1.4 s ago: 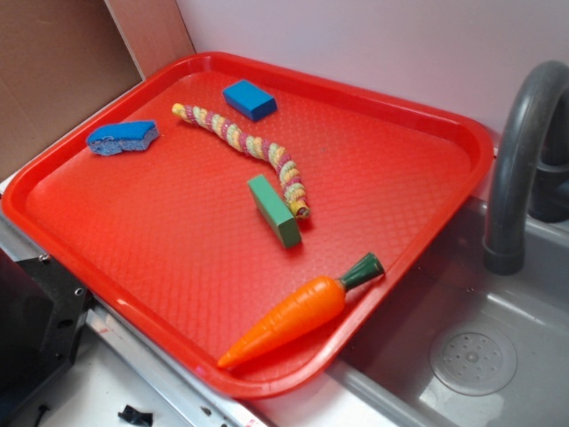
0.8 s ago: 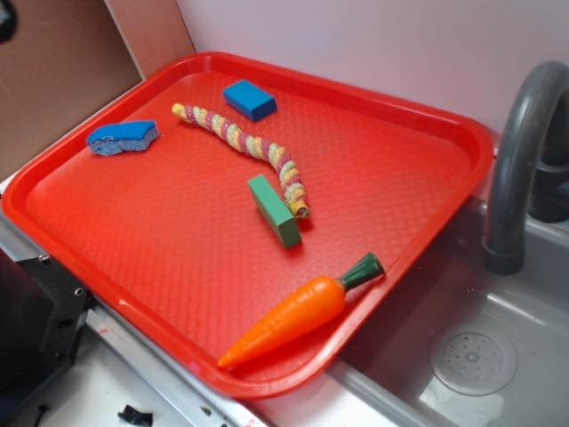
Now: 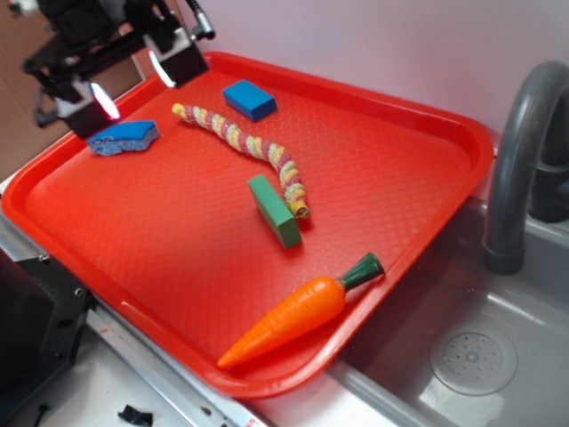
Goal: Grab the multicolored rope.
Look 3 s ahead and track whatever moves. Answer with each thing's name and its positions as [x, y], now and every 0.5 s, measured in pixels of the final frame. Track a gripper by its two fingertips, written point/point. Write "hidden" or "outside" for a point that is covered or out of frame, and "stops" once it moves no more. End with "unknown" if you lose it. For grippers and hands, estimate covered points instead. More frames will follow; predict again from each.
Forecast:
multicolored rope: [251, 146] [251, 146] [251, 146] [250, 146] [249, 145] [214, 111] [128, 54]
green block: [275, 211] [275, 211] [275, 211] [274, 212] [269, 215] [247, 223] [235, 228]
robot's right gripper: [117, 118]/[189, 79] [189, 143]/[247, 101] [231, 162]/[284, 126] [250, 162]/[291, 135] [255, 157]/[279, 145] [223, 109]/[252, 101] [140, 35]/[167, 32]

